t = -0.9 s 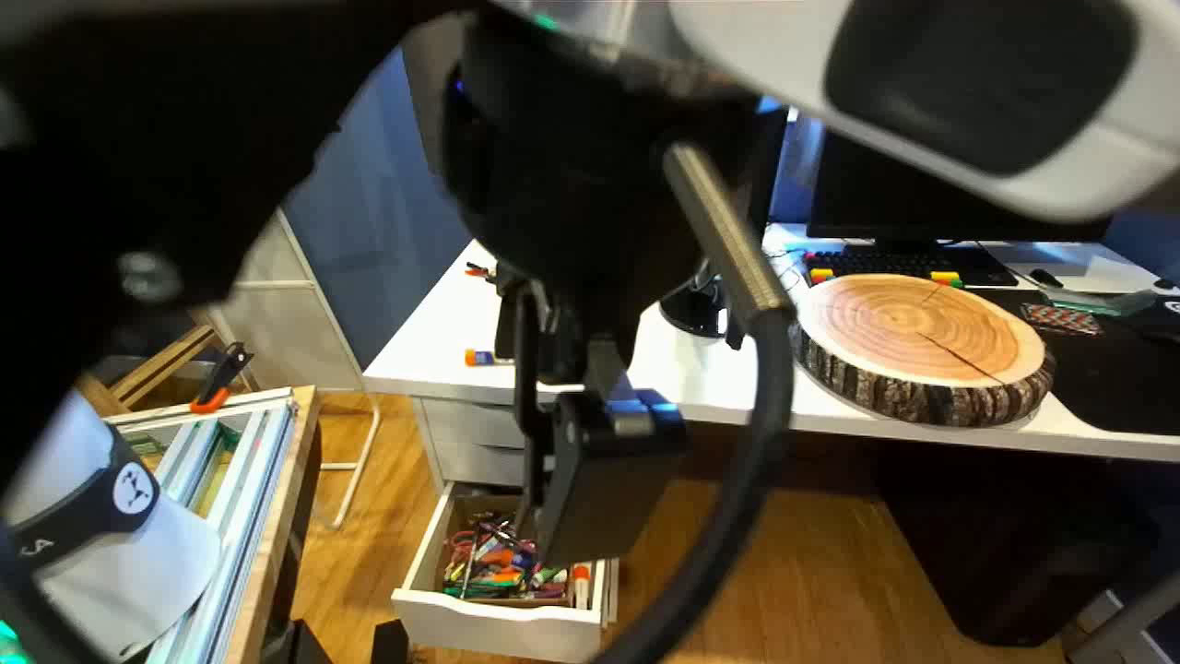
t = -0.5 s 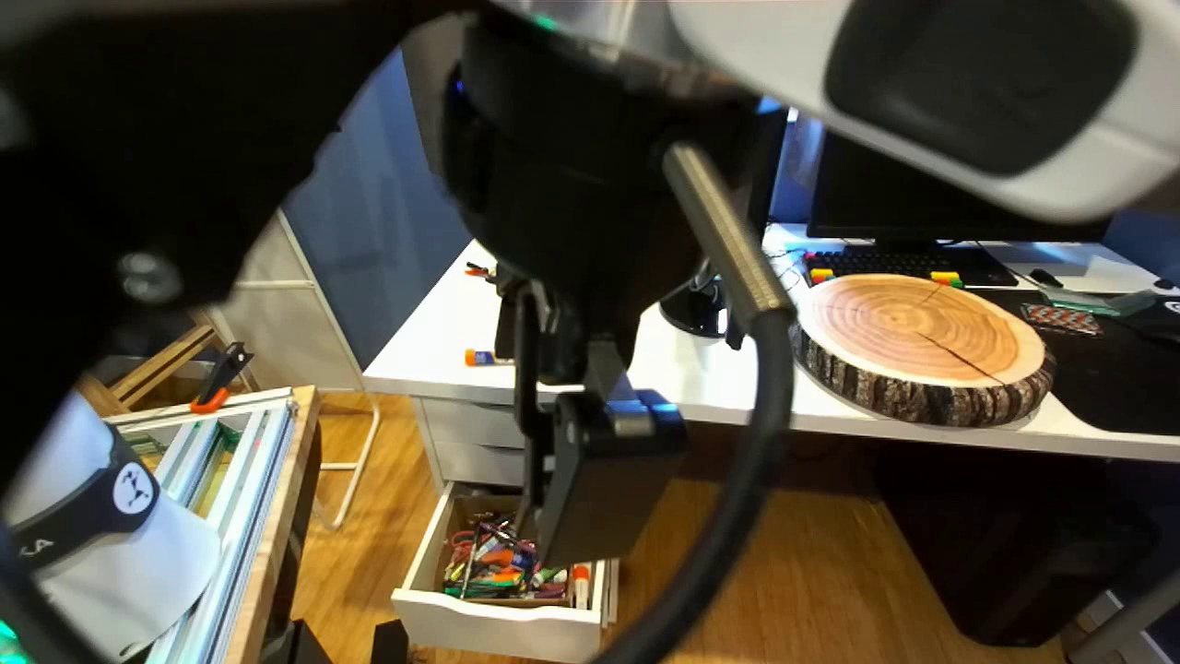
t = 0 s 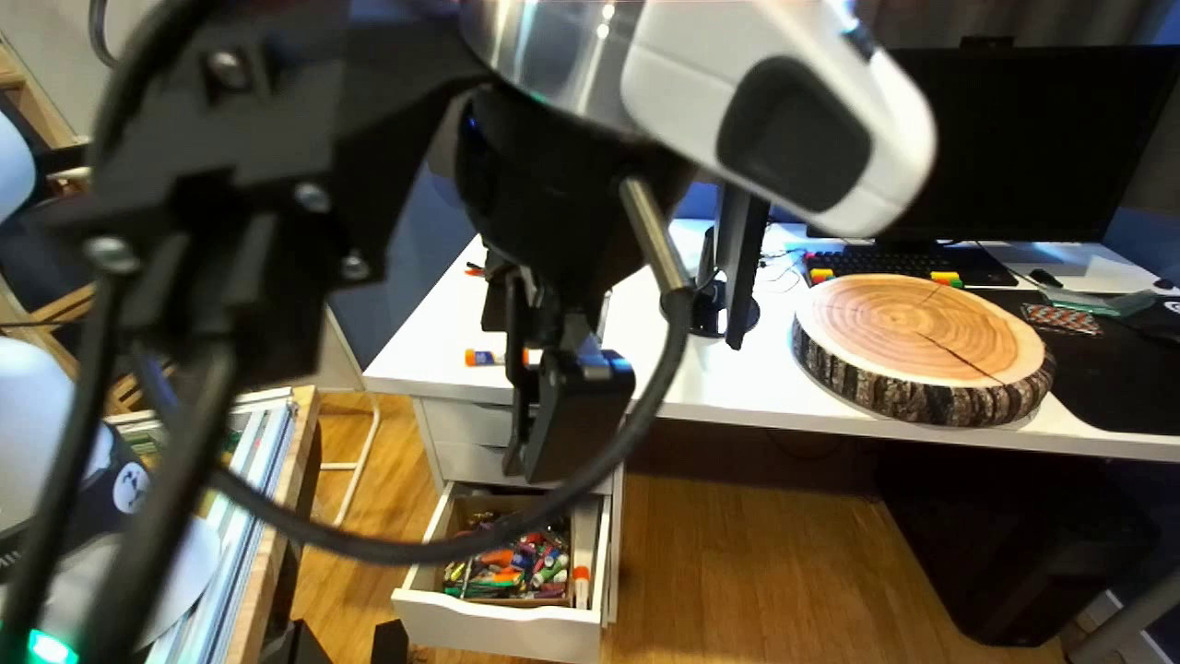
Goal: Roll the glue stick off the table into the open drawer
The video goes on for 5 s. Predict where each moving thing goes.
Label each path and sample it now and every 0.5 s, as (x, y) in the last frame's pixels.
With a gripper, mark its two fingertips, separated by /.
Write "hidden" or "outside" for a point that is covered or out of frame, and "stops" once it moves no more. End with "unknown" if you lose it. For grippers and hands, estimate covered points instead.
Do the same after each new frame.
gripper: (521, 470)/(500, 339) (494, 364)/(476, 286) (493, 350)/(474, 282) (493, 351)/(475, 282) (493, 350)/(473, 282) (473, 320)/(450, 263) (472, 278)/(453, 233) (481, 278)/(470, 239) (484, 280)/(473, 241) (475, 294)/(466, 257) (474, 328)/(470, 296)

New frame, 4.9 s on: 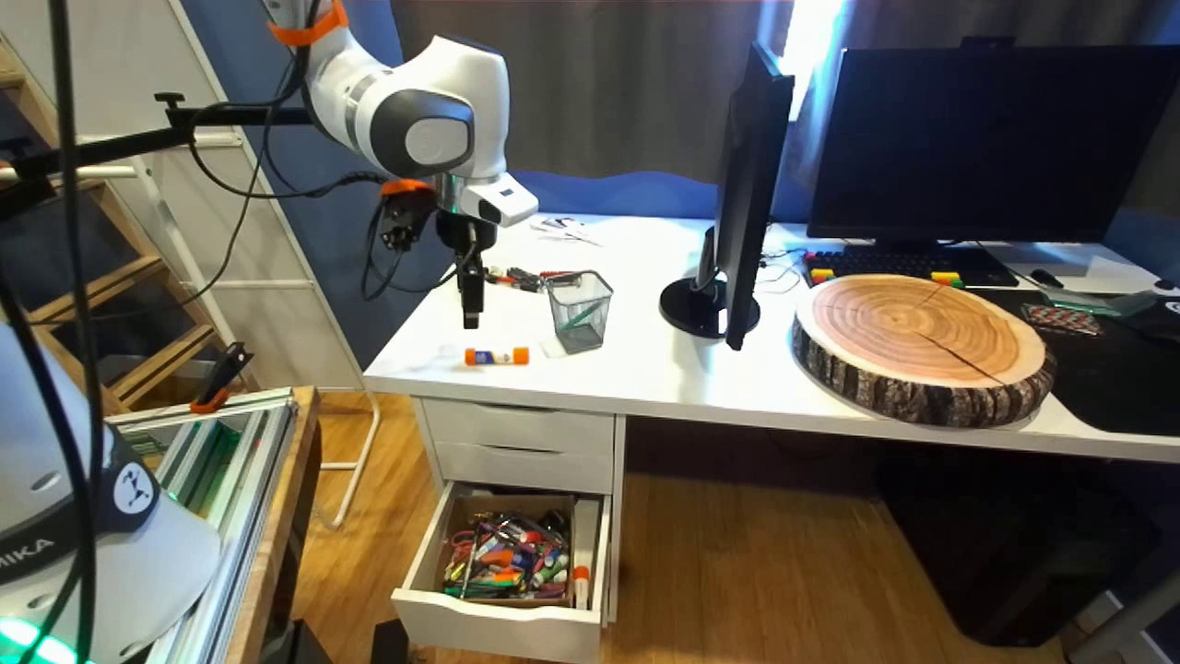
glue stick with orange cap: (496, 356) (496, 356) (496, 356) (496, 356) (496, 356) (496, 356) (496, 360) (493, 372) (490, 491) (489, 561) (489, 561)
gripper: (471, 322)/(466, 290) (485, 332)/(482, 302) (501, 341)/(496, 313) (515, 347)/(512, 323) (509, 351)/(508, 328) (506, 360)/(506, 337) (505, 368)/(506, 345) (498, 386)/(502, 362) (490, 400)/(500, 375) (488, 367)/(500, 340) (461, 319)/(475, 291)

